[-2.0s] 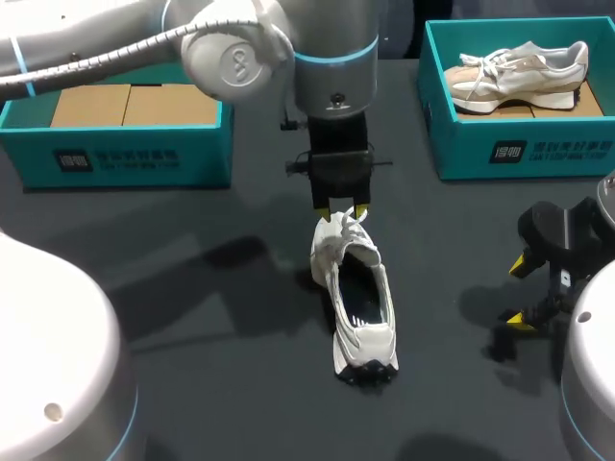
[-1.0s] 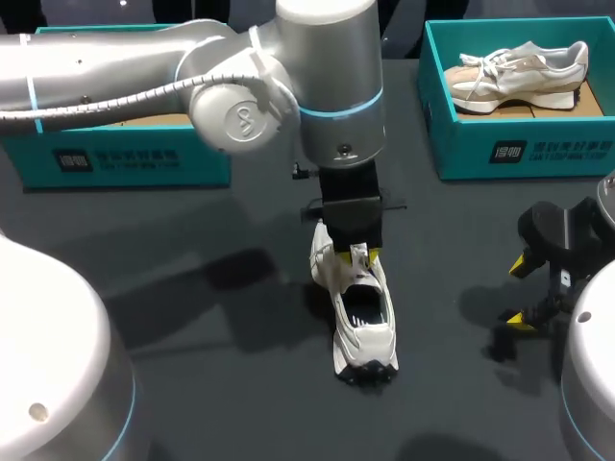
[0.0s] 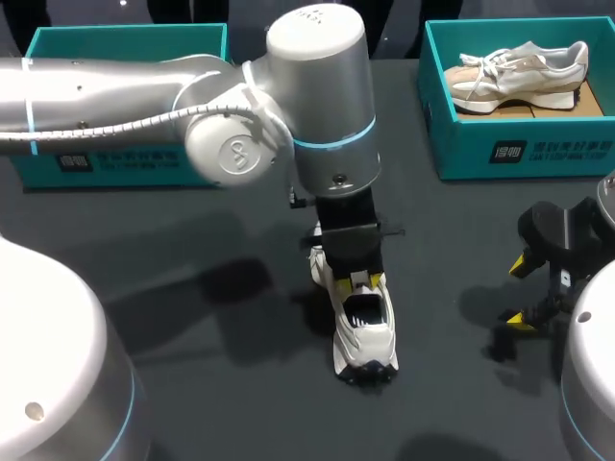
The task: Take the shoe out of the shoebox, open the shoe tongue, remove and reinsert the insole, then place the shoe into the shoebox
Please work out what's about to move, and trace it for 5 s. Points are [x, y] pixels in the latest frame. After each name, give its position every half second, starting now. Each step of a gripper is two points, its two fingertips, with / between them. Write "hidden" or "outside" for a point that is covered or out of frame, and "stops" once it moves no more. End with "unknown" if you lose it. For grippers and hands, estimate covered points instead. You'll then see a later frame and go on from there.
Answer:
robot's left gripper: [370, 286]/[353, 288] [375, 266]/[331, 283] [379, 263]/[330, 294] [363, 271]/[334, 321] [362, 298]/[356, 357] [371, 309]/[373, 366] [371, 326]/[377, 380] [368, 333]/[374, 380] [368, 341]/[372, 376] [373, 346]/[377, 378] [371, 353]/[375, 377]

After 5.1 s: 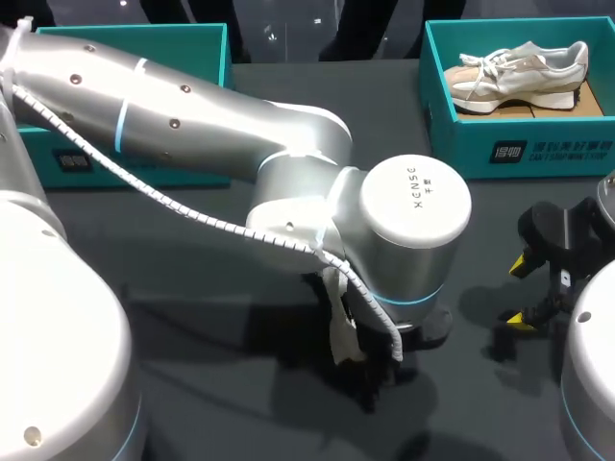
white sneaker with black logo: [357, 287] [357, 273] [338, 229] [320, 206] [291, 169] [258, 127] [226, 85] [210, 70] [151, 43] [135, 35] [105, 15]
robot's left gripper: [371, 357]/[374, 373] [372, 356]/[374, 365] [346, 301]/[345, 310] [321, 273]/[320, 282] [295, 236]/[294, 245] [245, 179]/[243, 187] [205, 152]/[201, 159] [184, 125]/[179, 130] [128, 86]/[124, 90] [114, 74]/[110, 78] [78, 56]/[74, 59]

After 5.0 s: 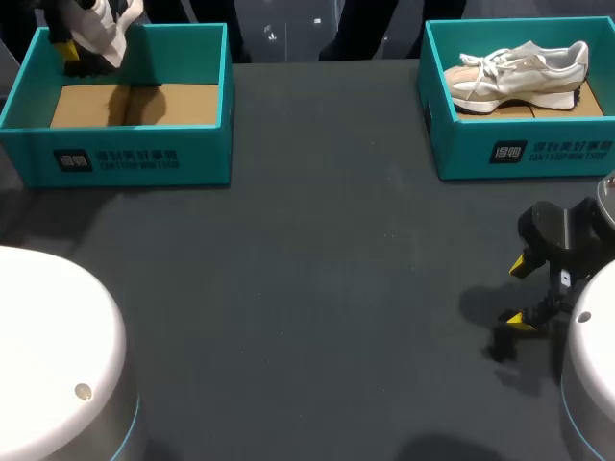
white sneaker with black logo: [105, 15] [102, 21] [99, 27] [102, 38] [106, 50] [106, 57] [113, 76] [120, 89] [125, 99] [129, 109] [131, 118]
robot's left gripper: [78, 56]/[74, 59] [50, 57]/[43, 60] [39, 59]/[31, 62] [20, 57]/[10, 57] [21, 56]/[12, 55] [20, 61]/[11, 59] [31, 76]/[22, 74] [35, 91]/[26, 89] [44, 99]/[35, 97] [49, 113]/[41, 111] [56, 125]/[48, 123]

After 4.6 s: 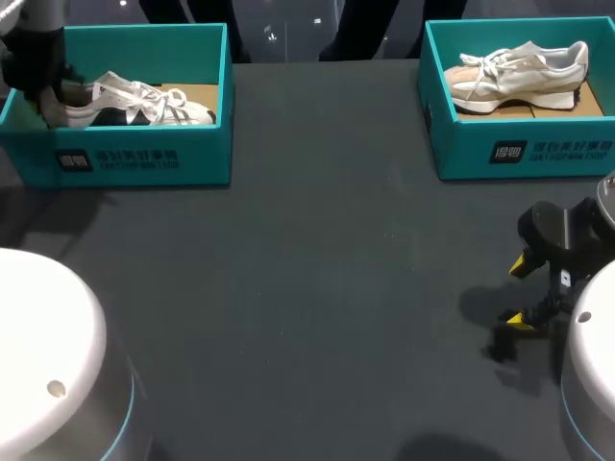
white sneaker with black logo: [130, 111] [132, 120] stops
robot's left gripper: [50, 115]/[42, 113] [57, 127]/[49, 125] [62, 135]/[54, 133] [68, 138]/[51, 135] [81, 124]/[39, 119] [69, 88]/[21, 86] [22, 58]/outside [8, 55]/outside stops

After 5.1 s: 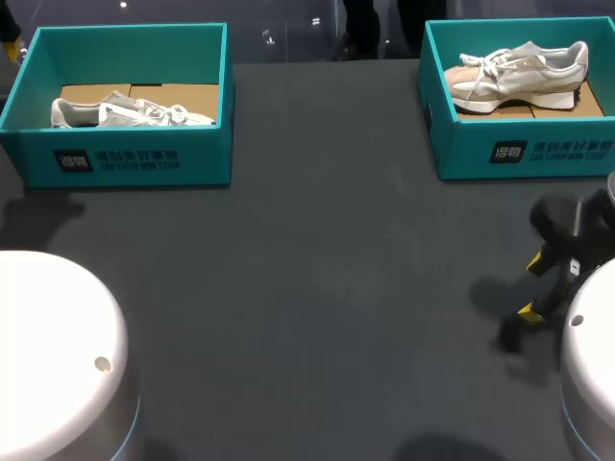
robot's right gripper: [522, 318]/[530, 277] [538, 253]/[561, 223] [554, 223]/[586, 197] [565, 203]/[605, 181] [566, 155]/[612, 137] [566, 148]/[613, 132] [564, 117]/outside [580, 77]/outside [572, 61]/outside [561, 54]/[609, 41] [560, 45]/[606, 33]

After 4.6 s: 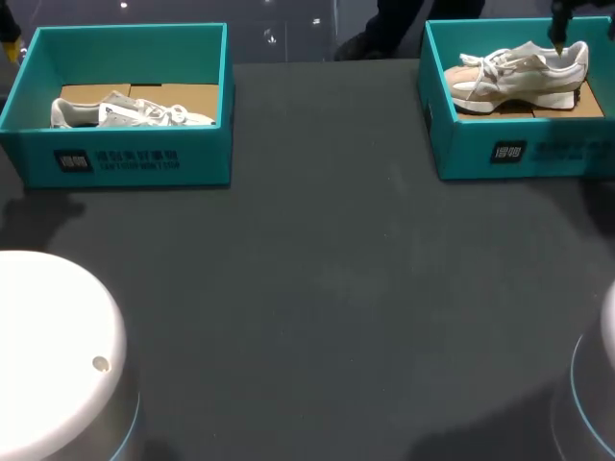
white and beige sneaker: [518, 79] [518, 79] [518, 79] [518, 79] [518, 79] [518, 79] [517, 79] [514, 78] [521, 59] [528, 39] [531, 23]
robot's right gripper: [558, 52]/[606, 38] [558, 46]/[603, 35] [566, 50]/[596, 45] [564, 59]/[595, 55] [560, 71]/[598, 68] [556, 79]/[592, 78] [560, 82]/[583, 81] [568, 80]/[577, 79] [583, 60]/[591, 59] [594, 40]/[603, 39] [609, 10]/outside

